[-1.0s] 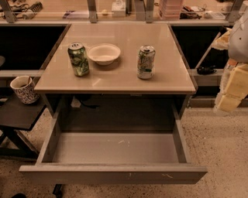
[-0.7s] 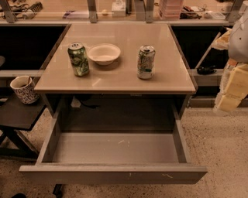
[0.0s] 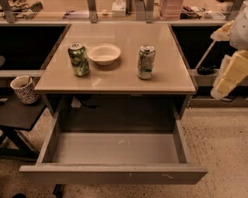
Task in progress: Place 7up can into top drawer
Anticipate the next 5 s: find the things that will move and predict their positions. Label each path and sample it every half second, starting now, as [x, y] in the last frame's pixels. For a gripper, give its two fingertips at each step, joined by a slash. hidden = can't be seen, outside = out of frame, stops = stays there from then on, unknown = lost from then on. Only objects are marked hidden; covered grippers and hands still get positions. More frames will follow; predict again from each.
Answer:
robot gripper: [215, 95]/[212, 36] [213, 82]/[211, 28] [212, 79]/[210, 28] [203, 75]/[204, 31] [182, 65]/[187, 29] [180, 66]/[186, 30] [173, 68]/[178, 35] [162, 71]/[168, 40] [151, 74]/[157, 45] [147, 73]/[154, 48] [143, 72]/[150, 51]

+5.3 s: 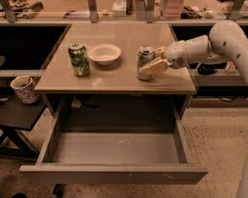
silver 7up can: [145, 63] [146, 65] [151, 68] [158, 89] [167, 109] [157, 116] [134, 133] [133, 134] [132, 136] [130, 138] [130, 138]
robot gripper: [141, 71]/[148, 53] [141, 70]/[149, 53] [145, 74]/[155, 55] [153, 96]/[163, 74] [162, 117]/[173, 94] [152, 124]/[161, 101] [129, 142]/[136, 119] [129, 143]/[135, 120] [127, 145]/[133, 124] [126, 146]/[131, 127] [127, 146]/[131, 127]

